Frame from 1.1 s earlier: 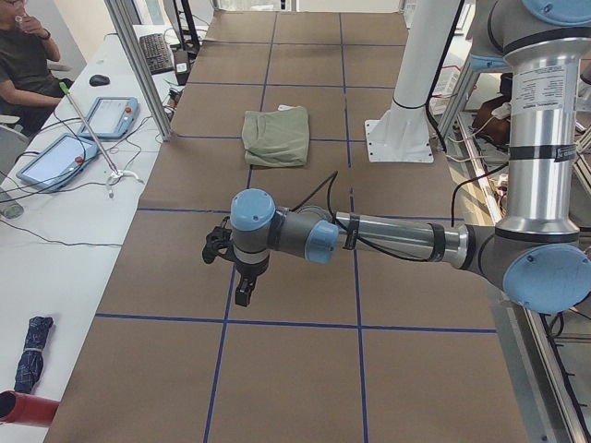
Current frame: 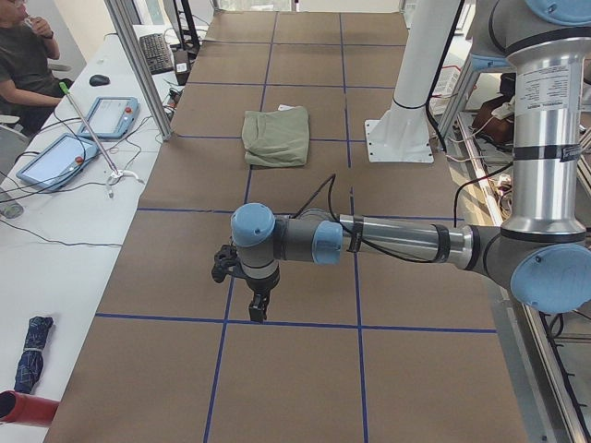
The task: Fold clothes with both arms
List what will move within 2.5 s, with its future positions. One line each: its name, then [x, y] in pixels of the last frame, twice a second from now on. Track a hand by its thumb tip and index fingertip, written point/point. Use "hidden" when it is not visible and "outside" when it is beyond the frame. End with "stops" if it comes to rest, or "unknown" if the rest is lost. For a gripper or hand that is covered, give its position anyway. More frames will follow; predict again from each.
clear drinking glass: [29, 23] [61, 30] [94, 38] [102, 41] stops
person's hand: [28, 26]/[27, 19] [61, 33]/[61, 25] [94, 40]/[96, 32] [101, 45]/[111, 36] [80, 67]/[89, 66] [63, 86]/[67, 90]

